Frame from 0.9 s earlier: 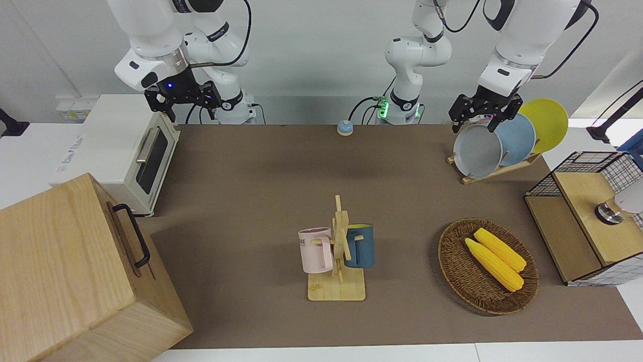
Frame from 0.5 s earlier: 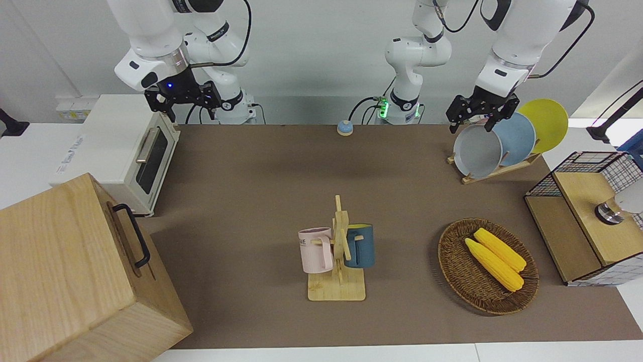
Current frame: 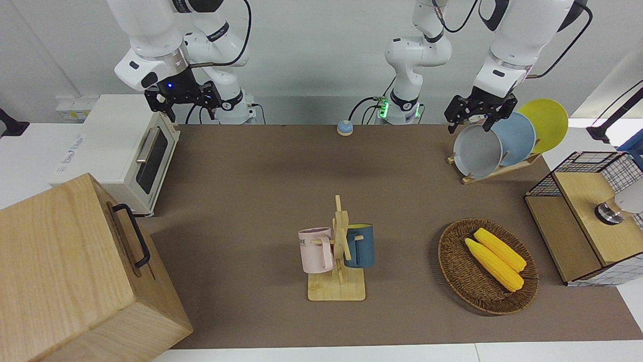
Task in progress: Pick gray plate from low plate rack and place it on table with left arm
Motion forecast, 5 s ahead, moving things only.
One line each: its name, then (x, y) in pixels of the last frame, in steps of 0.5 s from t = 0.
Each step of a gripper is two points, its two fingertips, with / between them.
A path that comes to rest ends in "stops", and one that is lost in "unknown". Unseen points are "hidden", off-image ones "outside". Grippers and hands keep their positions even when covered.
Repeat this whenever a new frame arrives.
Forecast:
gray plate: (477, 152) (477, 152) (477, 152) (477, 152) (477, 152) (477, 152) (477, 152) (479, 150) (484, 144) (490, 129) (471, 128)
robot's left gripper: (452, 132)/(484, 130) (457, 133)/(489, 129) (488, 135)/(519, 129) (495, 143)/(523, 137) (486, 146)/(511, 140) (488, 144)/(502, 141) (494, 143)/(497, 142) (496, 142)/(500, 141) (502, 136)/(505, 136) (514, 114)/(518, 113) (492, 117)/(496, 116)

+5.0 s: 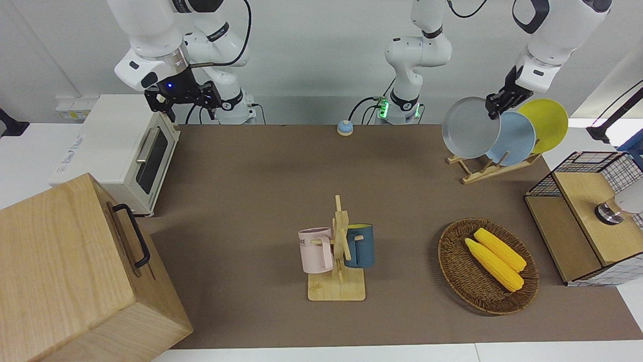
gray plate: (471, 128) (428, 130) (419, 142) (413, 155) (409, 161) (407, 163) (405, 165) (407, 166) (414, 176) stops
robot's left gripper: (492, 117)/(496, 116) (444, 119)/(447, 118) (436, 131)/(439, 130) (430, 148)/(433, 147) (424, 154)/(427, 153) (423, 156)/(426, 155) (421, 158)/(424, 157) (416, 160)/(430, 156) (413, 161)/(435, 153) (417, 160)/(441, 153) (440, 147)/(469, 143)

